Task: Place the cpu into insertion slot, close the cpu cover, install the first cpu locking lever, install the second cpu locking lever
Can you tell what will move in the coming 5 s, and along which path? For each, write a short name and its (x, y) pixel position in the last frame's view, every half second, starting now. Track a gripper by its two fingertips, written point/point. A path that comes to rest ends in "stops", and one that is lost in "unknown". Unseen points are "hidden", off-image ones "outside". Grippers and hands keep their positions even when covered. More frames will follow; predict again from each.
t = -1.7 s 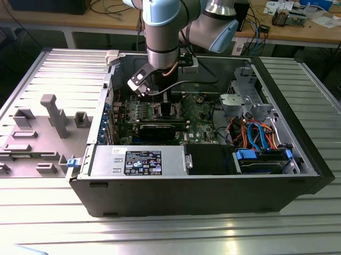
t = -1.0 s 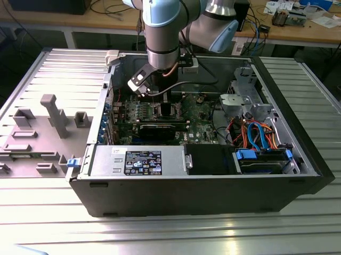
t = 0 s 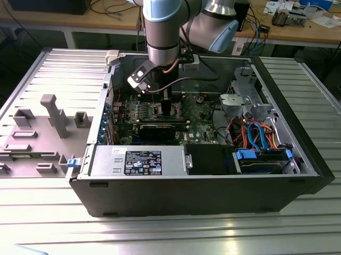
gripper: (166, 115)/(165, 103) (166, 112)/(166, 103) (166, 109)/(166, 106) (166, 108)/(166, 107) stops

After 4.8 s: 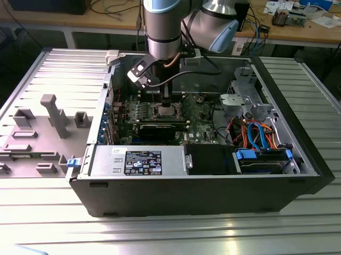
gripper: (166, 106)/(166, 106) (166, 104)/(166, 104) (166, 104)/(166, 104) (165, 103)/(165, 103) (165, 103)/(165, 103) (165, 103)/(165, 103) (166, 102)/(166, 102) (166, 99)/(166, 99) (166, 95)/(166, 95) stops

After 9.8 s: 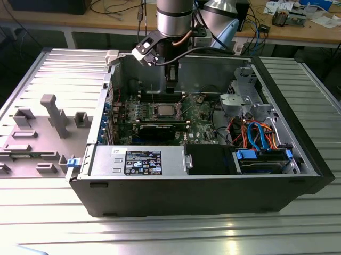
gripper: (170, 92)/(170, 92) (170, 92)/(170, 92) (171, 92)/(171, 92) (171, 92)/(171, 92) (171, 92)/(171, 92) (172, 92)/(172, 92) (174, 92)/(174, 92) (175, 92)/(175, 92) stops

